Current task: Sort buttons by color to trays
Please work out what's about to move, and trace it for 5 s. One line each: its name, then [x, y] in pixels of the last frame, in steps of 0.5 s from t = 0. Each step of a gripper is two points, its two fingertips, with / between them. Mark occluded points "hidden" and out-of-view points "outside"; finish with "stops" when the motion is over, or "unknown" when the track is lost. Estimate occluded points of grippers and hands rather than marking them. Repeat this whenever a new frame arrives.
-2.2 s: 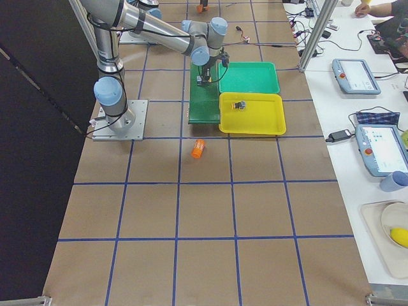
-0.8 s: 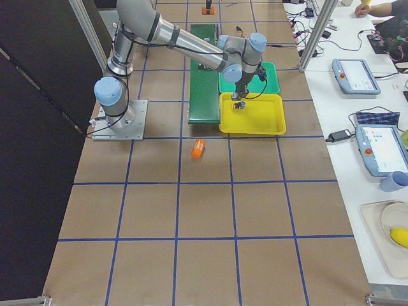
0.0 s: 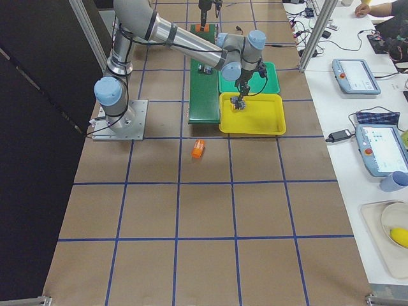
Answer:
green push button: [205, 69] [205, 72] [205, 74] [205, 76] [206, 77] [208, 77] [214, 79] [223, 83] [233, 86] [237, 88] [237, 88]
robot's left gripper: [201, 28]/[202, 32] [205, 25]/[206, 31] [211, 9]/[212, 16] outside outside stops
robot's right gripper: [235, 81]/[239, 92] [225, 72]/[228, 82] [212, 68]/[213, 78] [208, 69]/[209, 79] [206, 73]/[206, 83] [207, 76]/[208, 81] [224, 69]/[224, 74] [236, 75]/[238, 80] [237, 77]/[239, 84] [234, 72]/[240, 83] [221, 69]/[231, 79]

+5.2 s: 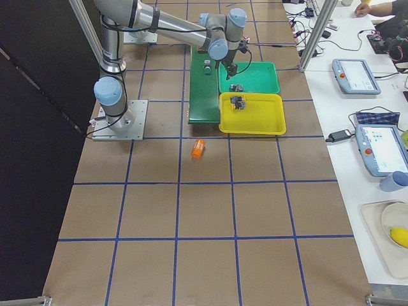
green push button: [207, 66] [207, 69] [207, 72] [207, 74] [208, 76] [208, 79] [208, 81] [208, 82] [212, 81] [224, 76] [230, 74]
orange cylinder: hidden hidden [203, 51] [203, 52] [203, 54] [203, 56] [203, 58] [204, 60] [204, 63] [204, 65] [204, 67]
robot's right gripper: [217, 69]/[227, 79] [212, 67]/[222, 77] [210, 67]/[223, 75] [203, 69]/[218, 75] [203, 77]/[219, 80] [202, 84]/[218, 86] [201, 84]/[217, 85] [201, 82]/[216, 83] [206, 83]/[213, 84] [217, 79]/[224, 79] [229, 72]/[236, 71]

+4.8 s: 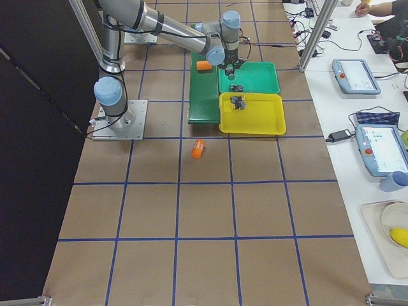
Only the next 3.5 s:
orange cylinder: [204, 66] [204, 68] [204, 70] [204, 72] [204, 74] [205, 76] [205, 79] [205, 81]
robot's right gripper: [225, 74]/[232, 74] [230, 72]/[237, 72] [227, 69]/[241, 69] [228, 56]/[244, 57] [210, 38]/[228, 40] [202, 32]/[219, 38] [206, 32]/[218, 41] [208, 31]/[215, 41]

